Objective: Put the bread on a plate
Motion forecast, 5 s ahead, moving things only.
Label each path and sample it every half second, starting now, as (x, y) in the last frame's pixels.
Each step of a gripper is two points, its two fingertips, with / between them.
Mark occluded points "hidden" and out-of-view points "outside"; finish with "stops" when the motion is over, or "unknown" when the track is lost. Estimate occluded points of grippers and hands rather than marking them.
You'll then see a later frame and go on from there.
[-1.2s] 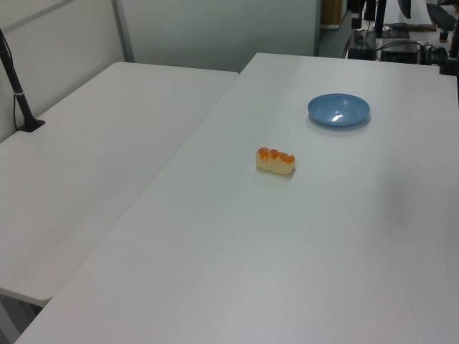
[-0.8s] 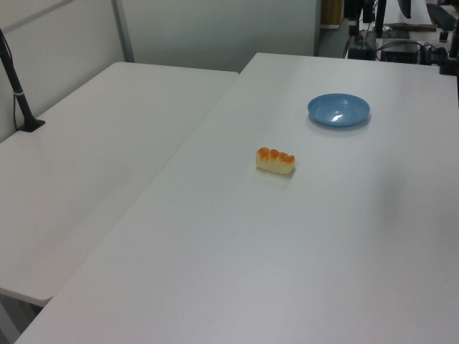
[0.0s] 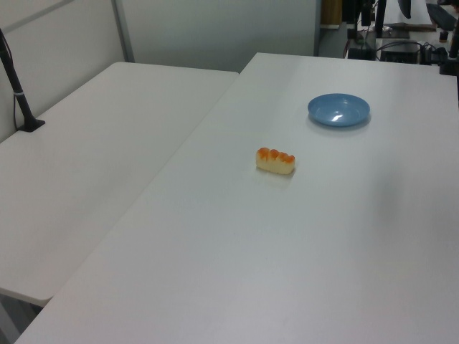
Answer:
small bread roll: (275, 161) (275, 161) (275, 161) (275, 161) (275, 161) (275, 161) (275, 161) (277, 152) (303, 101) (327, 84) (337, 91)
gripper: (367, 27)/(354, 39) (365, 29)/(354, 41) (344, 39)/(333, 51) (316, 71)/(304, 83) (300, 107)/(286, 121) (288, 139)/(274, 154) (285, 155)/(274, 168) (281, 153)/(278, 157) (309, 100)/(306, 104) (335, 81)/(333, 85) (344, 88)/(340, 93)

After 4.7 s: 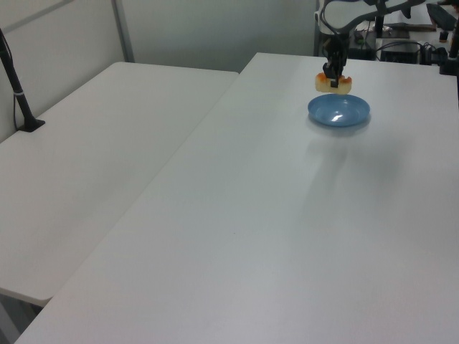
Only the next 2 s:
small bread roll: (334, 84) (338, 94) (339, 100) (339, 105) (339, 105)
gripper: (339, 84)/(336, 88) (344, 93)/(340, 98) (345, 93)/(335, 107) (343, 71)/(329, 85) (336, 53)/(322, 65)

